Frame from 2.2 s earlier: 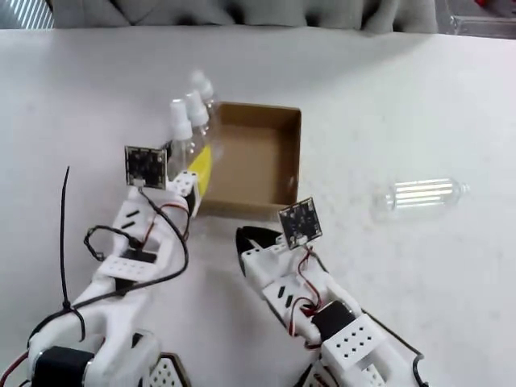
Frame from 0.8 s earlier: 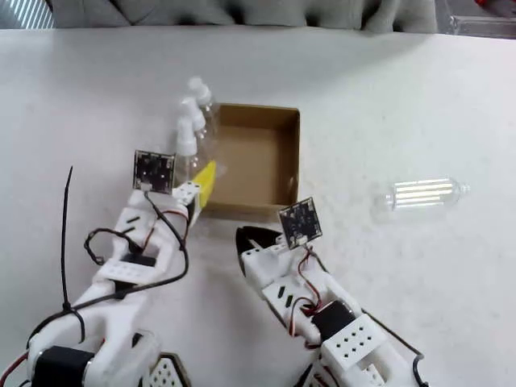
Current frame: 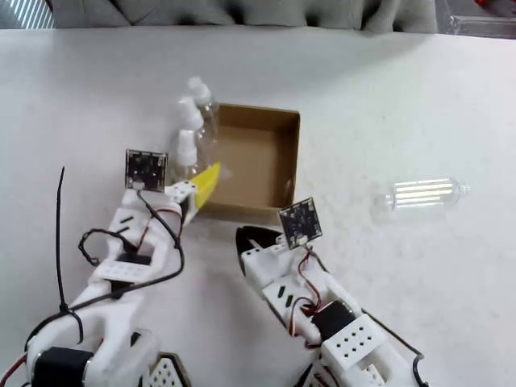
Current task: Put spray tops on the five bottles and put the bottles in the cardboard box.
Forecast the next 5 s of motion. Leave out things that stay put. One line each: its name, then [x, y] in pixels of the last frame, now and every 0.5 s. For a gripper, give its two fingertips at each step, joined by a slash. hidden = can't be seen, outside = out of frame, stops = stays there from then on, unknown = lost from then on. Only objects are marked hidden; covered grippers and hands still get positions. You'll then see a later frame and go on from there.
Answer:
left gripper: [219, 163]/[164, 156] [216, 168]/[161, 161] [213, 186]/[158, 176] [211, 208]/[155, 196] [192, 223]/[143, 212] [148, 219]/[116, 214] [105, 216]/[89, 216] [79, 213]/[68, 216] [58, 211]/[48, 216] [61, 219]/[52, 225] [60, 221]/[51, 227]
right gripper: [238, 229]/[244, 227] [241, 227]/[247, 224] [241, 227]/[247, 224] [242, 228]/[247, 225] [243, 231]/[249, 228] [244, 235]/[250, 230] [245, 239]/[251, 232] [237, 246]/[242, 233] [227, 252]/[231, 233] [212, 256]/[219, 224] [211, 262]/[213, 215]

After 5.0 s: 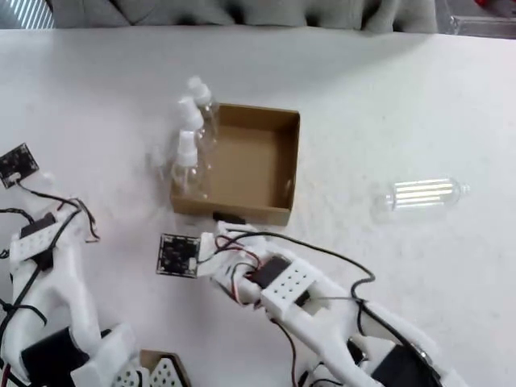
right gripper: [211, 262]/[213, 215] [212, 263]/[213, 217] [212, 258]/[214, 227] [258, 244]/[289, 230] [399, 248]/[435, 258] [406, 266]/[441, 276] [410, 264]/[442, 273] [414, 256]/[447, 260] [415, 253]/[446, 251] [415, 249]/[446, 242] [415, 247]/[445, 235]

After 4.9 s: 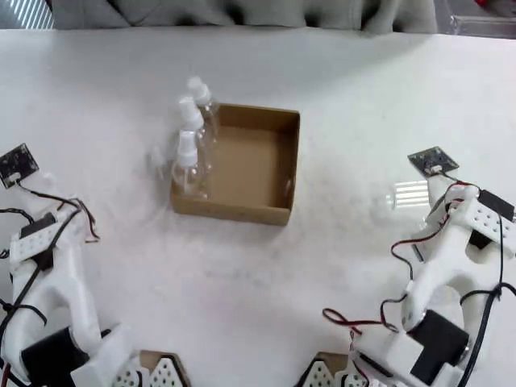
left gripper: [60, 221]/[51, 227] [60, 221]/[51, 227] [60, 221]/[51, 227] [62, 218]/[53, 223] [67, 212]/[57, 217] [71, 206]/[61, 211] [123, 162]/[84, 170] [156, 151]/[105, 158] [163, 152]/[122, 159] [169, 152]/[137, 161] [168, 151]/[140, 160]
right gripper: [415, 247]/[445, 235] [416, 248]/[444, 235] [416, 249]/[444, 235] [414, 251]/[441, 238] [410, 255]/[438, 241] [406, 258]/[435, 245] [411, 261]/[440, 249] stops

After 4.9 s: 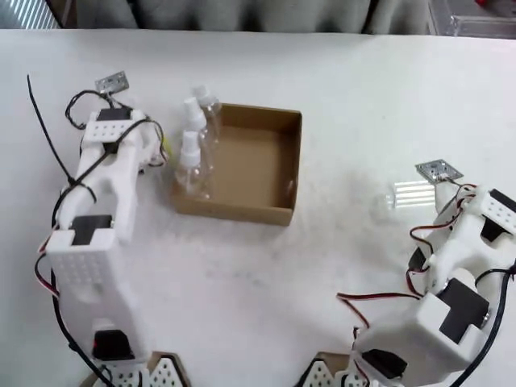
clear plastic bottle: hidden hidden hidden hidden hidden [303, 213] [266, 220] [246, 224] stops
white spray top: [158, 161] [152, 156] [146, 152] [107, 139] [60, 124] [13, 109] [23, 81] [88, 73] [166, 84] [200, 115] [237, 154]
left gripper: [169, 152]/[141, 161] [162, 148]/[136, 156] [155, 144]/[132, 151] [118, 127]/[96, 137] [73, 107]/[52, 120] [28, 86]/[9, 104] [41, 58]/[10, 82] [112, 56]/[73, 74] [197, 76]/[153, 79] [228, 109]/[186, 104] [263, 152]/[224, 142]
right gripper: [412, 261]/[441, 249] [419, 248]/[448, 237] [425, 235]/[456, 224] [385, 228]/[421, 211] [333, 223]/[376, 198] [281, 219]/[331, 185] [237, 229]/[280, 190] [218, 234]/[257, 193] stops

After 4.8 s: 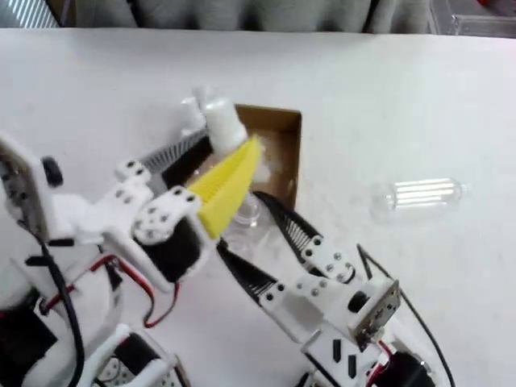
clear plastic bottle: [244, 223] [244, 223] [243, 224] [243, 224] [259, 210] [270, 173] [258, 159] [230, 181] [235, 183] [250, 162] [264, 142]
white spray top: [232, 143] [245, 172] [245, 185] [245, 198] [272, 179] [284, 135] [281, 97] [244, 115] [278, 154] [284, 132] [291, 109]
left gripper: [258, 136]/[218, 127] [270, 176]/[231, 163] [277, 198]/[232, 175] [284, 219]/[233, 188] [263, 255]/[215, 208] [224, 241]/[214, 230] [241, 237]/[239, 231] [251, 235]/[246, 229] [240, 218]/[235, 212] [188, 214]/[182, 211] [136, 211]/[129, 210]
right gripper: [215, 233]/[253, 192] [215, 233]/[254, 192] [214, 233]/[255, 192] [214, 234]/[256, 192] [231, 210]/[285, 181] [244, 163]/[297, 138] [232, 137]/[289, 114] [202, 163]/[254, 134] [219, 175]/[278, 157] [234, 152]/[285, 140] [248, 129]/[292, 123]

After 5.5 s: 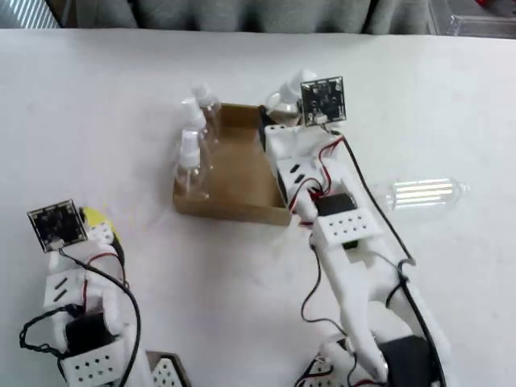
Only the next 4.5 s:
white spray top: [297, 87] [291, 87] [285, 87] [280, 87] [281, 92] [281, 94] [283, 94] [290, 94] stops
right gripper: [262, 106]/[298, 106] [261, 108]/[296, 106] [259, 110]/[294, 106] [258, 111]/[292, 106] [259, 114]/[294, 110] [259, 115]/[294, 111] [257, 115]/[297, 110] [259, 126]/[310, 109] [257, 127]/[308, 108] [261, 120]/[313, 103]

